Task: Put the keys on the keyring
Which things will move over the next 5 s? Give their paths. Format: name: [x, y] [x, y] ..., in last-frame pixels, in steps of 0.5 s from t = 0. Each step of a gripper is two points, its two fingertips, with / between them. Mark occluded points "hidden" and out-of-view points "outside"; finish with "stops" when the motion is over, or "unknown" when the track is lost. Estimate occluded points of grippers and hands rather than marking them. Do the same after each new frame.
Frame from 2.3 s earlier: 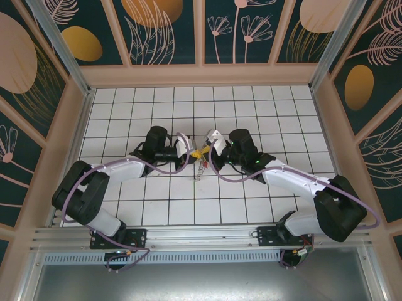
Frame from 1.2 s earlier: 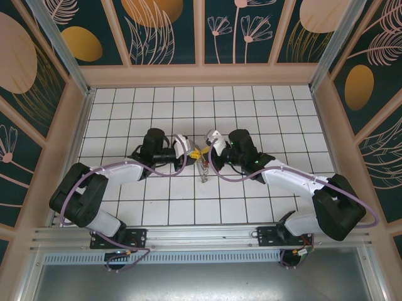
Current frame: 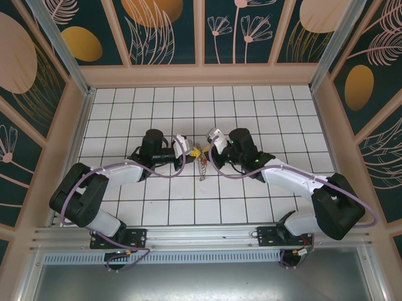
key with red tag: [205, 157] [205, 157] [209, 157] [213, 156] [217, 155] [217, 157] [217, 158] stops
red-headed key: [203, 162] [203, 162] [204, 159] [205, 157] [205, 154] [208, 160] [209, 162] [207, 164] [206, 164] stops

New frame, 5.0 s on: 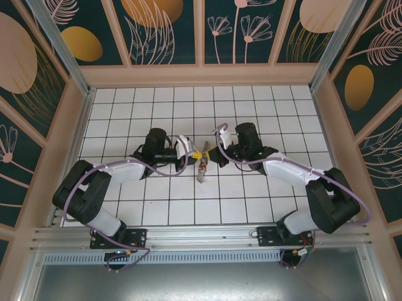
metal keyring plate with small rings: [203, 162] [203, 162] [203, 162] [202, 162] [203, 162] [206, 163] [210, 164] [214, 167] [210, 171] [204, 169] [203, 171]
key with red tag: [215, 159] [215, 159] [215, 158] [215, 157] [215, 157] [217, 158] [223, 159] [228, 158] [225, 162] [221, 163] [220, 165]
red-headed key: [203, 166] [203, 164] [203, 163] [203, 162] [204, 162] [209, 163] [220, 165] [232, 172] [229, 177] [222, 171] [220, 174]
robot's left gripper: [201, 156]/[201, 157] [201, 155]/[201, 155] [201, 155]/[201, 155] [201, 155]/[201, 155] [202, 154]/[202, 155] [203, 151]/[203, 155] [200, 144]/[203, 152] [196, 141]/[200, 149] [182, 130]/[191, 137] [162, 132]/[178, 136] [165, 144]/[179, 144]
robot's right gripper: [207, 153]/[207, 153] [208, 153]/[208, 153] [207, 154]/[207, 154] [206, 153]/[207, 153] [207, 152]/[207, 152] [208, 151]/[208, 151] [215, 152]/[215, 152] [227, 157]/[227, 157] [227, 164]/[227, 164] [214, 159]/[214, 159] [216, 161]/[216, 161]

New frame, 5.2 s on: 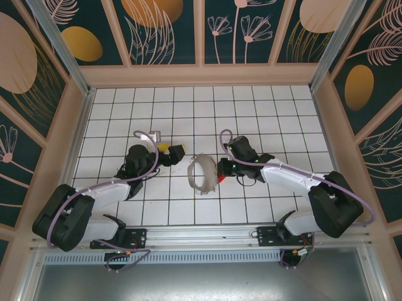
metal keyring plate with small rings: [203, 174] [204, 174] [205, 174] [203, 175] [201, 176] [201, 175] [201, 174] [202, 172] [205, 167] [207, 163] [208, 163]
key with red tag: [222, 167] [219, 163] [215, 159] [214, 160] [212, 161] [214, 162] [217, 162] [219, 163] [222, 165] [224, 167] [225, 169]
key with black tag: hidden hidden [227, 174] [225, 174] [223, 174] [221, 172] [220, 171] [219, 169] [223, 168] [225, 169] [224, 174]
robot's left gripper: [169, 145]/[183, 146] [180, 158]/[191, 157] [187, 164]/[196, 162] [191, 162]/[200, 160] [191, 161]/[200, 159] [185, 166]/[195, 163] [187, 165]/[195, 162] [182, 164]/[193, 159] [191, 162]/[194, 160] [194, 138]/[194, 138] [199, 138]/[199, 138]
robot's right gripper: [219, 169]/[219, 169] [220, 163]/[227, 163] [213, 165]/[219, 165] [211, 166]/[212, 166] [212, 167]/[212, 167] [207, 168]/[211, 168] [207, 170]/[207, 170] [213, 163]/[213, 163] [216, 159]/[216, 159] [223, 148]/[228, 149] [243, 139]/[250, 139]

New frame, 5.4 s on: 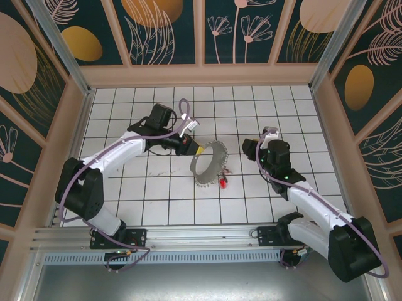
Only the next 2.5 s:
metal keyring plate with small rings: [209, 164] [204, 167] [199, 166] stops
red-headed key: [222, 182] [216, 183] [214, 176] stops
robot's left gripper: [202, 150]/[203, 150] [204, 158]/[204, 158] [187, 153]/[189, 153] [155, 139]/[170, 139] [108, 139]/[131, 135] [111, 136]/[134, 135]
robot's right gripper: [246, 139]/[253, 140] [246, 144]/[253, 145] [245, 145]/[252, 147] [281, 129]/[293, 133] [276, 138]/[289, 140] [272, 135]/[293, 138]

